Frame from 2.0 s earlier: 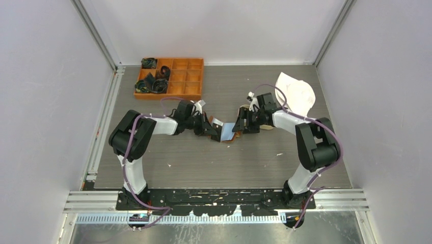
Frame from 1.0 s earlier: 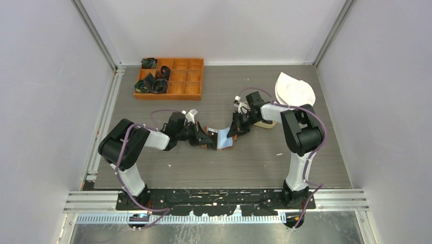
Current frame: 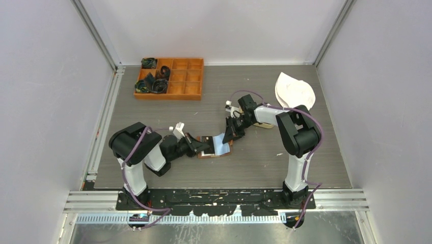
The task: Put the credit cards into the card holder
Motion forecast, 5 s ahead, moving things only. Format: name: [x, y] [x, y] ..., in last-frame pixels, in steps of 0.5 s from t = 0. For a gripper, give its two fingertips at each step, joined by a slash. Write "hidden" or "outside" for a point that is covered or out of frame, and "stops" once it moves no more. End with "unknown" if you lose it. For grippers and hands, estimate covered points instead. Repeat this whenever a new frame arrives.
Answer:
robot's left gripper: [209, 145]/[209, 145] [208, 142]/[208, 142] [210, 144]/[211, 144] [212, 147]/[212, 147] [213, 147]/[213, 147] [215, 147]/[215, 147] [216, 147]/[216, 146] stops
robot's right gripper: [223, 143]/[224, 143] [223, 143]/[224, 143] [223, 143]/[224, 143] [223, 143]/[224, 143] [223, 143]/[225, 143] [227, 138]/[233, 136] [219, 145]/[221, 142] [217, 141]/[217, 140] [210, 135]/[210, 135] [206, 137]/[207, 137] [210, 141]/[210, 140]

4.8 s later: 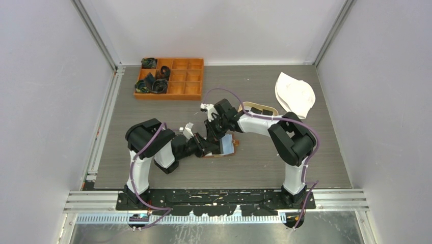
black credit card: [215, 146] [217, 146] [219, 146] [221, 148] [223, 149] [223, 149] [223, 149] [223, 149] [224, 149] [226, 150] [228, 149]
robot's right gripper: [207, 141]/[208, 141] [213, 138]/[214, 137] [226, 143]/[226, 142] [232, 149]/[232, 148] [231, 148]/[231, 147] [231, 148]/[231, 147] [231, 147]/[231, 147] [234, 147]/[234, 146] [241, 149]/[241, 148] stops

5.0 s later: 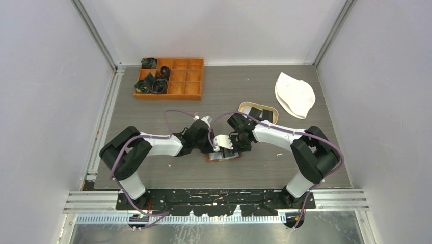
black credit card: [228, 149] [229, 149] [229, 148] [229, 148] [229, 148] [229, 148] [227, 148] [224, 148] [220, 148] [216, 149] [216, 149]
robot's left gripper: [220, 150]/[221, 150] [222, 149]/[223, 149] [215, 149]/[216, 149] [208, 144]/[209, 144] [197, 139]/[206, 139] [199, 151]/[210, 150] [205, 152]/[213, 152] [208, 152]/[214, 152] [210, 151]/[215, 151] [202, 152]/[208, 152] [196, 139]/[204, 139]
robot's right gripper: [240, 151]/[240, 150] [241, 152]/[241, 151] [239, 145]/[243, 128] [230, 149]/[236, 145] [230, 148]/[236, 147] [230, 147]/[236, 147] [228, 146]/[232, 146] [224, 142]/[228, 143] [217, 148]/[221, 149] [215, 148]/[218, 149] [229, 132]/[236, 127]

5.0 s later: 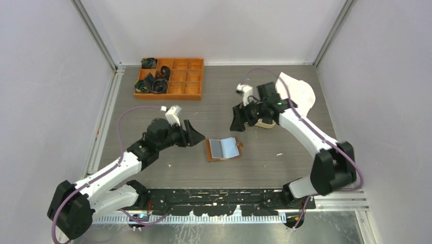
robot's left gripper: [196, 136]/[204, 136] [204, 109]/[211, 109] [191, 113]/[200, 116] stops
robot's right gripper: [231, 129]/[241, 121] [254, 112]/[266, 109] [263, 116]/[275, 117] [260, 117]/[270, 118] [253, 115]/[263, 114] [249, 115]/[257, 114] [257, 110]/[267, 109] [257, 115]/[267, 114] [257, 115]/[264, 115] [254, 114]/[256, 114] [251, 114]/[252, 115]

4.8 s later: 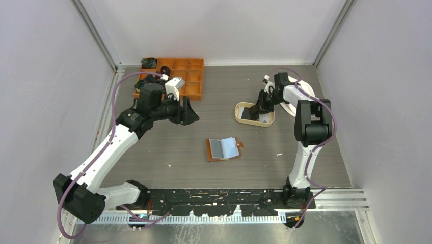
silver credit card with black stripe: hidden hidden hidden [261, 116] [261, 115] [261, 114] [262, 113] [264, 111] [264, 107] [260, 110] [247, 110]
robot's left gripper: [190, 115]/[199, 117] [189, 114]/[198, 117] [189, 114]/[198, 117] [189, 114]/[198, 117] [189, 114]/[198, 117] [189, 114]/[198, 117] [189, 114]/[198, 117] [190, 112]/[199, 113] [213, 98]/[227, 97] [216, 99]/[234, 96] [200, 132]/[214, 135]
robot's right gripper: [252, 114]/[253, 114] [252, 113]/[252, 113] [254, 112]/[254, 113] [254, 110]/[255, 112] [256, 110]/[257, 111] [258, 110]/[259, 111] [260, 112]/[260, 112] [264, 108]/[265, 108] [265, 104]/[265, 104] [262, 107]/[262, 107] [247, 108]/[247, 108]

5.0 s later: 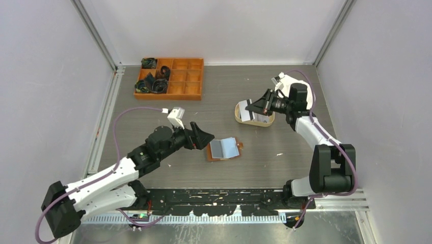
silver credit card with black stripe: [246, 110] [235, 109] [231, 112] [228, 120] [223, 137] [223, 145] [225, 146] [227, 142] [228, 141] [228, 145] [226, 144]
robot's left gripper: [200, 133]/[214, 135] [221, 129]/[228, 131] [229, 117]/[231, 117] [228, 121]/[228, 121] [219, 140]/[219, 141] [222, 149]/[222, 150] [222, 150]/[223, 150] [213, 141]/[217, 145] [203, 151]/[212, 152] [208, 151]/[210, 151] [209, 150]/[210, 150]
robot's right gripper: [246, 108]/[246, 108] [235, 107]/[235, 107] [231, 110]/[231, 110] [231, 113]/[233, 112] [236, 141]/[237, 126] [228, 144]/[228, 136] [228, 143]/[228, 141] [230, 136]/[230, 135] [232, 140]/[232, 140] [230, 142]/[230, 142] [229, 142]/[229, 142]

